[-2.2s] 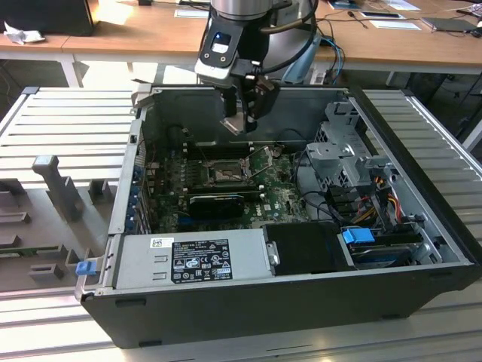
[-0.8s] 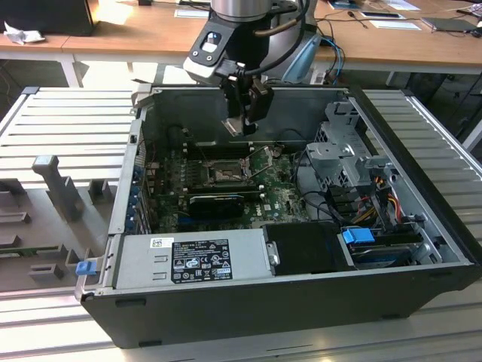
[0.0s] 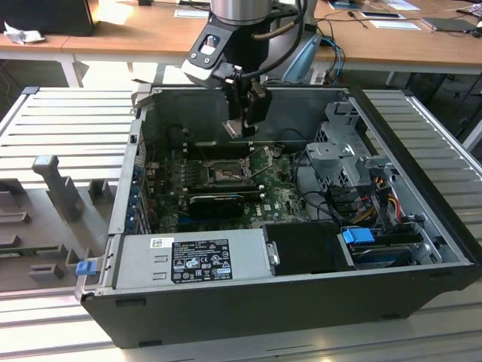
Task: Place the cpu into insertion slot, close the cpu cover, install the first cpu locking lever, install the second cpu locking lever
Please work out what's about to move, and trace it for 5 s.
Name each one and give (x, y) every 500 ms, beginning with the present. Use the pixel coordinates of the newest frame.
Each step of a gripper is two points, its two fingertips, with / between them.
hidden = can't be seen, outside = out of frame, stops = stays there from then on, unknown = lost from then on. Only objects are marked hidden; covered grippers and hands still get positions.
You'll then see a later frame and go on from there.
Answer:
square silver CPU: (238, 126) (238, 129) (238, 130) (238, 132) (238, 132) (238, 133) (238, 134) (238, 136) (238, 139) (239, 142) (239, 144)
gripper: (247, 136)/(236, 121) (246, 138)/(236, 123) (246, 141)/(235, 126) (246, 141)/(236, 126) (246, 142)/(236, 126) (246, 143)/(236, 127) (246, 143)/(236, 128) (245, 145)/(236, 130) (245, 148)/(236, 133) (243, 153)/(237, 137) (243, 154)/(237, 138)

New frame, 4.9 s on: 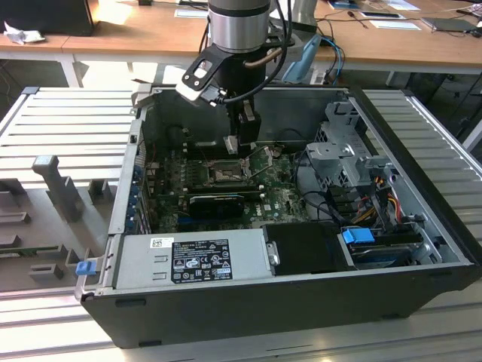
square silver CPU: (239, 144) (239, 145) (238, 146) (237, 148) (237, 151) (237, 154) (237, 156) (237, 159) (235, 162) (232, 164) (230, 166)
gripper: (243, 154)/(237, 138) (243, 154)/(237, 138) (242, 155)/(237, 139) (241, 158)/(236, 142) (241, 162)/(236, 146) (240, 166)/(236, 150) (239, 167)/(236, 151) (239, 169)/(236, 153) (235, 170)/(233, 155) (232, 173)/(229, 157) (231, 173)/(228, 158)

